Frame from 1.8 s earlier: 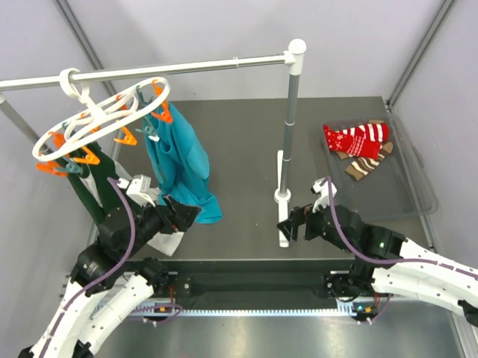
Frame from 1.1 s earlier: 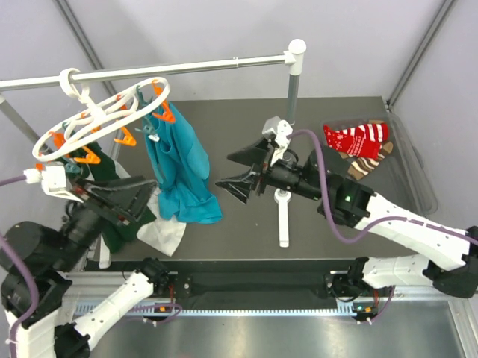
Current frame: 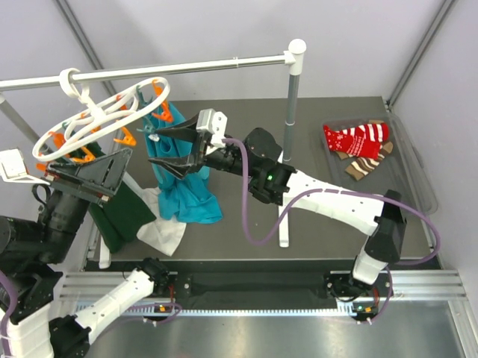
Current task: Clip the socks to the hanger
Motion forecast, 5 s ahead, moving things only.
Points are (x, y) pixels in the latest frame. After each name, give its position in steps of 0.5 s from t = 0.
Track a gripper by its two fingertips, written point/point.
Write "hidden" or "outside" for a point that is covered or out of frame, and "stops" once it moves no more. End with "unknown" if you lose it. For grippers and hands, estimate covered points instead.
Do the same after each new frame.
robot's left gripper: (122, 151)/(128, 148) (119, 151)/(125, 148) (119, 152)/(125, 148) (127, 152)/(135, 149) (130, 146)/(139, 143) (138, 137)/(146, 127) (151, 131)/(161, 117) (145, 130)/(155, 115) (149, 122)/(155, 113) (146, 120)/(151, 114) (158, 123)/(163, 120)
robot's right gripper: (149, 156)/(155, 133) (146, 145)/(154, 124) (143, 138)/(149, 123) (144, 136)/(146, 131) (145, 140)/(146, 137) (152, 133)/(155, 128) (159, 134)/(162, 130) (162, 132)/(165, 128) (162, 131)/(165, 127) (163, 152)/(182, 126) (205, 161)/(223, 134)

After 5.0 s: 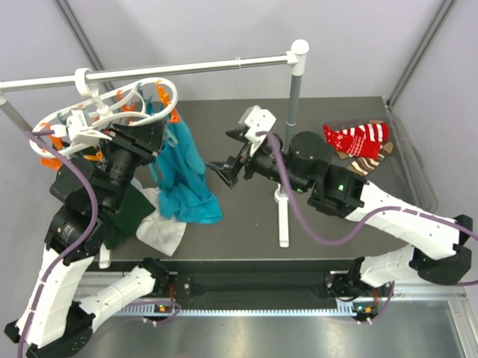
white round clip hanger: (103, 117) (108, 117) (114, 116) (115, 113) (111, 113) (97, 116) stops
robot's left gripper: (158, 123)/(163, 120) (165, 123)/(169, 122) (164, 123)/(170, 122) (157, 124)/(167, 119) (158, 128)/(169, 120) (159, 122)/(161, 121) (152, 124)/(155, 122) (158, 131)/(161, 130) stops
robot's right gripper: (205, 161)/(223, 134) (174, 161)/(182, 137) (167, 145)/(170, 136) (166, 133)/(166, 131) (162, 134)/(163, 132) (163, 152)/(177, 125) (247, 193)/(268, 173) (323, 175)/(349, 180) (356, 165)/(364, 170) (356, 157)/(367, 162) (359, 165)/(359, 165)

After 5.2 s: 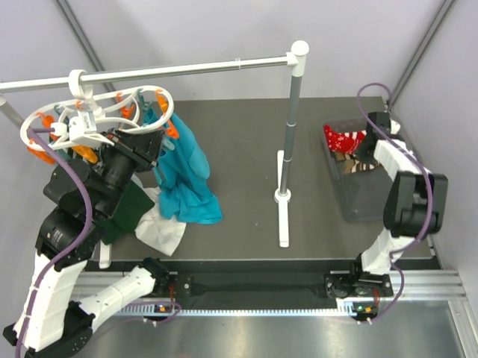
brown striped sock: (366, 162) (367, 166) (373, 168) (359, 164) (359, 165) (358, 167) (351, 172) (336, 178) (320, 184) (293, 201) (264, 208)
red patterned sock: (353, 142) (347, 146) (347, 156) stops
red patterned sock: (363, 137) hidden (362, 157) stops
robot's right gripper: (361, 160)/(361, 160) (381, 138)/(381, 138) (372, 140)/(372, 140) (349, 132)/(359, 141) (350, 152)/(363, 153) (347, 156)/(354, 156) (357, 144)/(357, 144) (372, 115)/(372, 115) (339, 135)/(339, 135) (226, 207)/(226, 207) (211, 202)/(211, 202)

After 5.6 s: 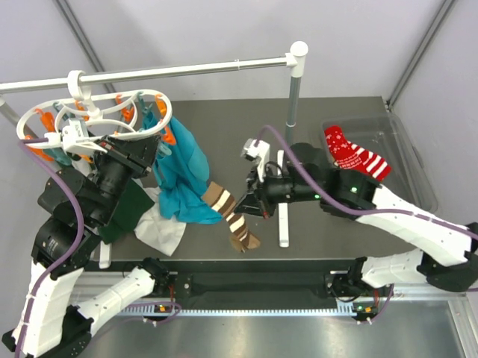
white round clip hanger: (94, 119) (100, 119) (105, 119) (105, 120) (106, 122) (108, 123) (108, 123) (108, 123) (109, 123) stops
brown striped sock: (231, 216) (214, 197) (200, 186) (199, 186) (197, 190) (195, 193) (194, 194) (193, 190) (190, 186) (185, 184) (180, 180)
robot's left gripper: (155, 137)/(158, 136) (160, 138)/(163, 138) (163, 139)/(165, 138) (163, 139)/(165, 138) (161, 143)/(163, 142) (160, 143)/(162, 143) (160, 143)/(162, 143) (160, 143)/(163, 143) (161, 143)/(163, 143) (156, 146)/(167, 145) (140, 155)/(154, 155)
robot's right gripper: (233, 209)/(233, 209) (214, 190)/(214, 190) (206, 178)/(206, 178) (202, 178)/(202, 178) (203, 183)/(203, 183) (199, 187)/(199, 187) (199, 187)/(199, 187) (199, 184)/(199, 184) (191, 179)/(191, 179) (190, 177)/(190, 177) (186, 173)/(186, 172)

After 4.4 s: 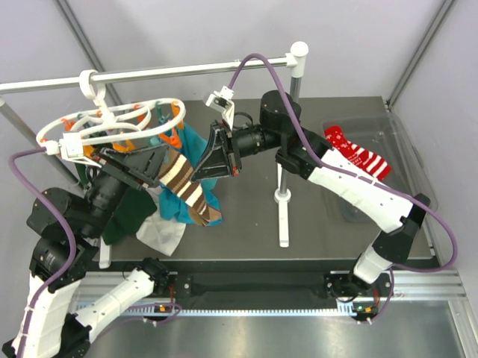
white round clip hanger: (111, 123) (112, 122) (113, 120) (113, 119) (113, 119) (113, 119) (113, 118) (113, 116) (125, 112) (125, 110) (121, 110)
brown striped sock: (186, 185) (181, 181) (172, 167) (172, 165) (172, 165) (177, 172) (179, 174) (183, 175) (183, 164) (179, 166) (175, 169)
robot's left gripper: (158, 145)/(166, 144) (147, 152)/(161, 151) (128, 161)/(139, 166) (144, 154)/(151, 162) (166, 147)/(171, 152) (173, 142)/(177, 145) (170, 138)/(173, 140) (172, 132)/(175, 131) (179, 129)/(185, 125) stops
robot's right gripper: (190, 178)/(190, 178) (186, 175)/(186, 174) (189, 174)/(194, 165) (193, 146)/(201, 129) (187, 134)/(191, 119) (180, 136)/(182, 126) (176, 130)/(177, 127) (181, 128)/(182, 127) (186, 130)/(187, 129) (184, 139)/(185, 138) (184, 139)/(185, 138)

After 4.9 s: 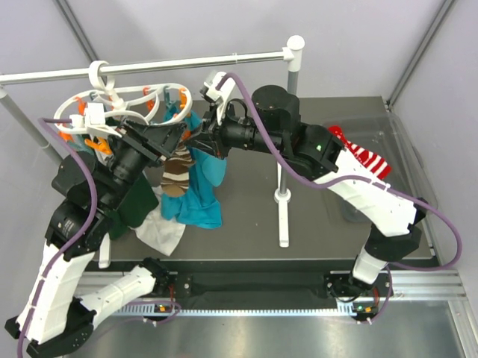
white round clip hanger: (123, 110) (115, 110) (111, 111) (110, 111) (110, 111) (109, 112) stops
brown striped sock: (177, 166) (171, 175) (176, 171) (170, 178) (173, 176) (163, 181) (170, 178) (165, 181) stops
red patterned sock: (347, 156) (347, 156) (347, 156) (347, 156) (347, 156) (347, 156) (345, 152) (363, 151) (383, 162) (387, 172) (358, 170)
robot's left gripper: (177, 127)/(183, 123) (179, 124)/(179, 124) (178, 124)/(179, 124) (172, 128)/(172, 128) (172, 129)/(172, 129) (168, 131)/(168, 131) (168, 131)/(169, 131) (169, 130)/(169, 130) (168, 130)/(169, 130) (168, 131)/(169, 131) (165, 132)/(165, 132)
robot's right gripper: (184, 139)/(185, 138) (180, 149)/(188, 133) (237, 161)/(255, 136) (346, 158)/(378, 160) (355, 170)/(374, 176) (349, 170)/(357, 174) (349, 181)/(357, 185) (375, 165)/(375, 165) (401, 140)/(401, 140) (414, 159)/(414, 159) (361, 151)/(371, 152)

